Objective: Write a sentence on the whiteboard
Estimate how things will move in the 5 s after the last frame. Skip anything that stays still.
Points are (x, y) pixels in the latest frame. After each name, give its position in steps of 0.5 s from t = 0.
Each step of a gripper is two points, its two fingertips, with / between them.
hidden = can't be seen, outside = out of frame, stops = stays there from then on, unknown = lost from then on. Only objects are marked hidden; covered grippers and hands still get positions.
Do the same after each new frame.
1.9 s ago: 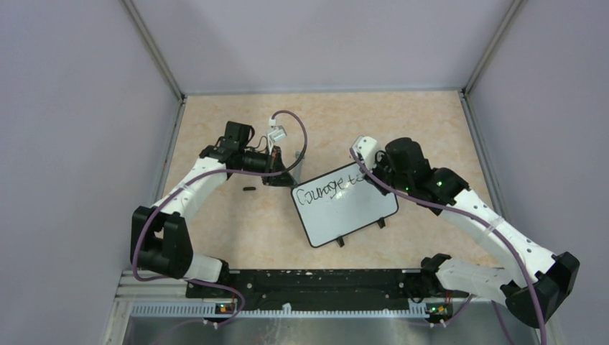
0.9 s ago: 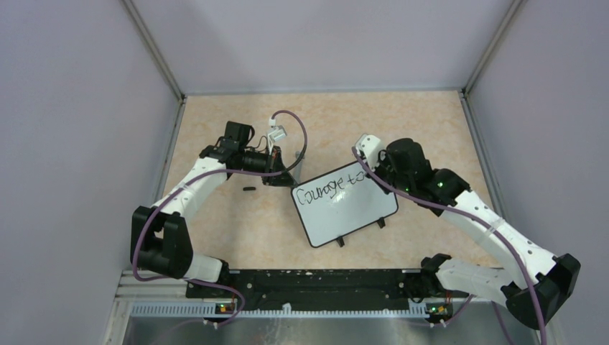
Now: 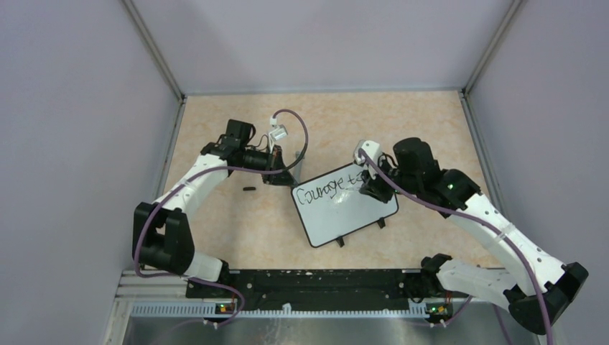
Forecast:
whiteboard marker: (363, 191) (349, 200) (337, 209) (329, 216) (327, 218) (325, 218) hidden (327, 221) (328, 218) (328, 219) hidden
robot's right gripper: (361, 188)/(362, 186) (347, 199)/(348, 197) (332, 214)/(332, 212) (325, 217)/(325, 214) (323, 217)/(324, 215) (321, 218)/(321, 215) (322, 222)/(322, 219) (326, 217)/(326, 215) (325, 212)/(326, 210) (325, 213)/(325, 211) (326, 222)/(327, 219)

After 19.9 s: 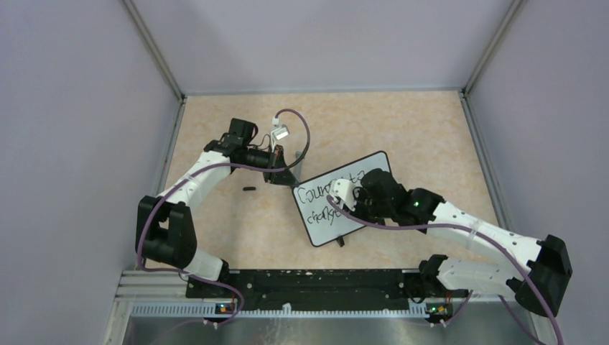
whiteboard marker: (349, 213) (355, 210) (363, 203) (361, 203) (360, 203) (362, 202) (362, 203) (362, 205) (363, 206) (365, 200) (365, 200)
robot's right gripper: (352, 213)/(352, 211) (355, 210)/(355, 208) (361, 204)/(362, 202) (360, 206)/(360, 204) (357, 204)/(358, 202) (363, 203)/(364, 201) (360, 200)/(361, 198) (359, 198)/(360, 196) (363, 210)/(364, 208) (365, 197)/(366, 195) (365, 196)/(366, 194)

